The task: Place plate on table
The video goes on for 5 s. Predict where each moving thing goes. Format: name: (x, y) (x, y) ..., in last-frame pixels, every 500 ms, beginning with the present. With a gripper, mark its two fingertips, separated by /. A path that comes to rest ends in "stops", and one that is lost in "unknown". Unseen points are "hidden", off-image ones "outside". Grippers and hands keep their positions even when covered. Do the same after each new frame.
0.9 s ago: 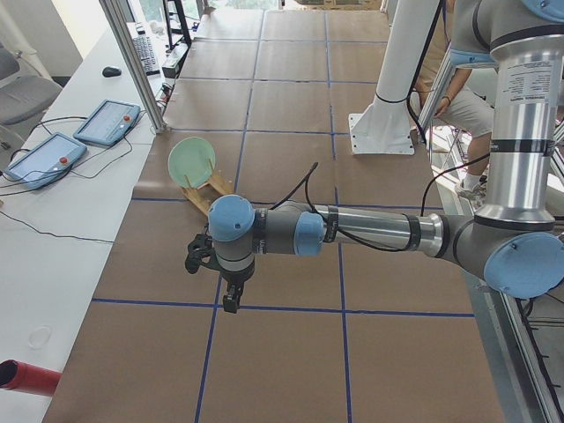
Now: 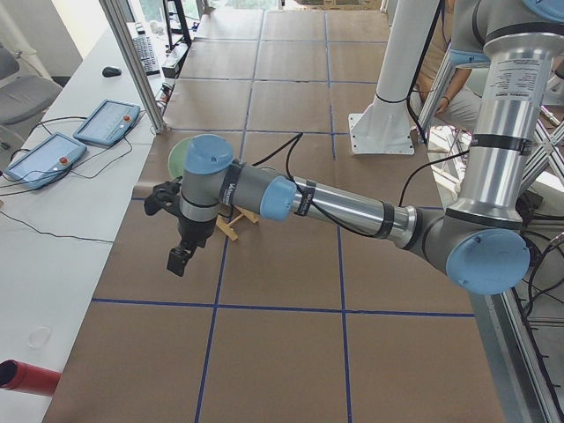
light green plate: (192, 162) (192, 162) (192, 162) (192, 162) (192, 162) (192, 162) (192, 162) (186, 156) (189, 143) (209, 125) (239, 126)
black robot gripper: (175, 276)/(178, 269) (175, 235)/(178, 229) (175, 197)/(179, 191) (171, 181)/(176, 176) (168, 166)/(174, 161) (169, 164)/(174, 160) (171, 163)/(175, 160) (168, 153)/(173, 150) (174, 137)/(178, 133) (192, 115)/(196, 112) (221, 114)/(225, 111)

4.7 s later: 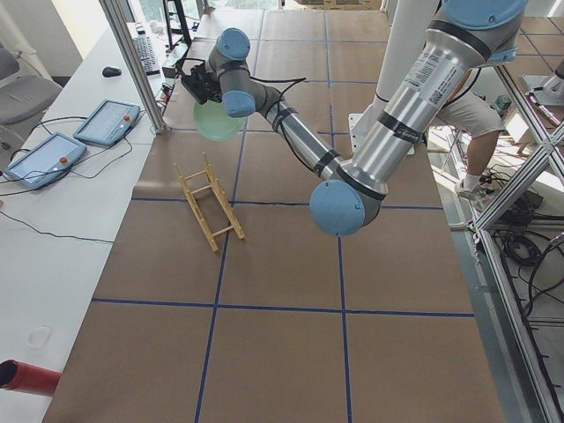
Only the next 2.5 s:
light green plate: (219, 116) (259, 135) (294, 153) (293, 161) stops
black robot gripper: (201, 104)/(204, 101) (241, 124)/(244, 121) (276, 142)/(279, 139) (264, 141)/(270, 136) (236, 164)/(242, 158) (196, 209)/(199, 204)

